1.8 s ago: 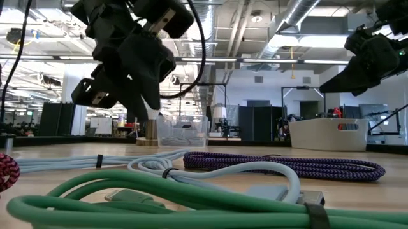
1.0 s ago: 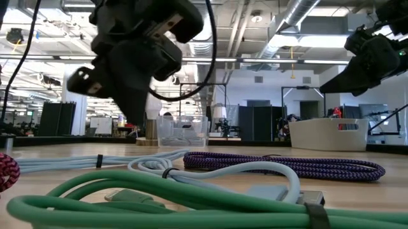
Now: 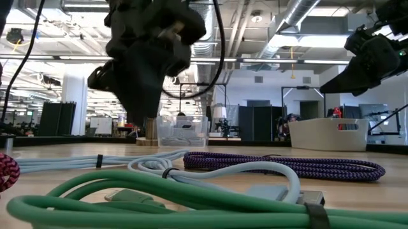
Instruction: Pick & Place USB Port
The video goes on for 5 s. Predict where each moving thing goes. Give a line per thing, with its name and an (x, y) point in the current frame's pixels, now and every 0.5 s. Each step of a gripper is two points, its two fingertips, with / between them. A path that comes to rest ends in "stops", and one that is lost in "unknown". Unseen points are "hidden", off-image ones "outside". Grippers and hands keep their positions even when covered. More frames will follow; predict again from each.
light blue USB cable: (99, 161) (99, 161) (99, 161) (127, 132) (166, 93) (196, 61) (195, 75) (193, 95) (191, 115) (192, 118) (194, 129)
robot's left gripper: (138, 122)/(148, 116) (120, 157)/(129, 154) (115, 175)/(120, 175) (157, 124)/(157, 124) (187, 70)/(187, 70) (205, 48)/(205, 48) (199, 80)/(199, 80) (199, 99)/(199, 99) (194, 109)/(194, 109) (193, 109)/(194, 109) (194, 106)/(199, 106)

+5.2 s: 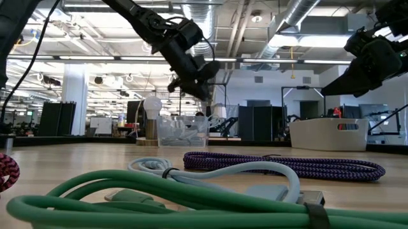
robot's left gripper: (205, 100)/(210, 99) (222, 50)/(224, 46) (220, 23)/(222, 19) (220, 23)/(222, 19) outside outside outside outside (52, 83)/(48, 76) (25, 112)/(12, 99) outside
robot's right gripper: (323, 92)/(322, 94) (322, 91)/(321, 92) (321, 89)/(320, 91) (320, 87)/(319, 88) (315, 75)/(315, 77) (315, 76)/(315, 78) (315, 76)/(315, 78) (315, 76)/(315, 78) (316, 75)/(315, 77) (316, 75)/(315, 77) (318, 80)/(317, 82)

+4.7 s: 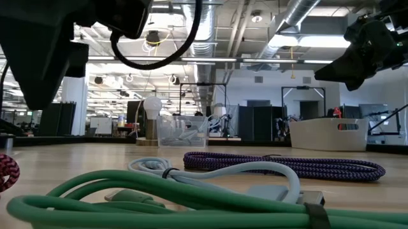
red braided USB cable: (5, 172) hidden hidden hidden hidden (130, 31) (156, 51) (181, 71) (188, 88) (182, 102) (177, 117)
robot's left gripper: (43, 101)/(32, 76) outside outside outside (8, 117)/(4, 111) (184, 14)/(185, 11) (200, 31)/(202, 30) (198, 47)/(199, 46) (201, 86)/(202, 86) (190, 100)/(191, 100) (182, 107)/(183, 107)
robot's right gripper: (316, 75)/(315, 77) (318, 81)/(318, 83) (318, 81)/(318, 83) (318, 81)/(318, 83) (318, 82)/(318, 83) stops

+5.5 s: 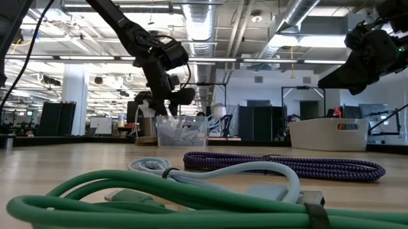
light bulb lamp on wooden base: (149, 122) (157, 120) (157, 120) (155, 121) stops
robot's left gripper: (168, 119)/(175, 119) (186, 112)/(196, 110) (188, 112)/(196, 110) (183, 107)/(191, 105) (189, 84)/(197, 80) (203, 51)/(205, 40) (193, 21)/(189, 1) (192, 19)/(185, 6) (134, 27)/(133, 26) (116, 38)/(116, 38) (115, 56)/(115, 55)
robot's right gripper: (319, 84)/(319, 86) (319, 84)/(319, 86) (319, 84)/(319, 86) (321, 87)/(320, 89) (321, 87)/(320, 89) (318, 80)/(317, 82) (317, 73)/(316, 75) (322, 42)/(319, 46) (313, 27)/(310, 31) (307, 53)/(305, 56) (293, 61)/(292, 64)

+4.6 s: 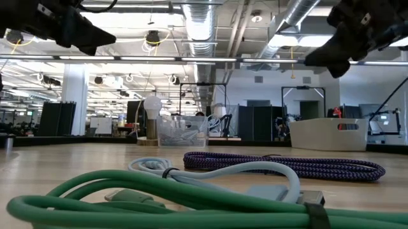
purple braided USB cable: (284, 167) (284, 167) (284, 167) (284, 167) (282, 166) (279, 165) (262, 133) (224, 53) (206, 56) (194, 72) (191, 101)
robot's left gripper: (116, 40)/(115, 40) (116, 58)/(115, 58) stops
robot's right gripper: (305, 60)/(304, 63) (295, 53)/(293, 57) (320, 52)/(317, 60) (331, 99)/(325, 113) (331, 159)/(322, 164) (320, 163)/(318, 164) (311, 136)/(310, 136) (252, 60)/(252, 60) (219, 57)/(219, 57) (203, 78)/(203, 78) (198, 109)/(198, 109)

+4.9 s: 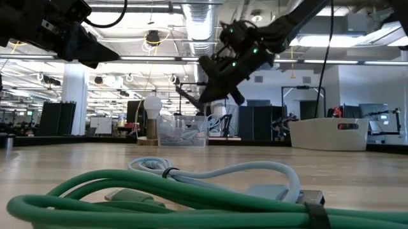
purple braided USB cable: (191, 99) (191, 106) (185, 128) (184, 134) (184, 134) (184, 134) (184, 134) (184, 134) (184, 134) (184, 134) hidden
robot's right gripper: (197, 102)/(197, 102) (198, 113)/(198, 113) (193, 105)/(196, 107) (180, 45)/(179, 50) (171, 5)/(169, 13) (176, 15)/(173, 22) (201, 67)/(203, 76) (202, 36)/(211, 64) outside (145, 26)/(164, 49) (169, 145)/(185, 148)

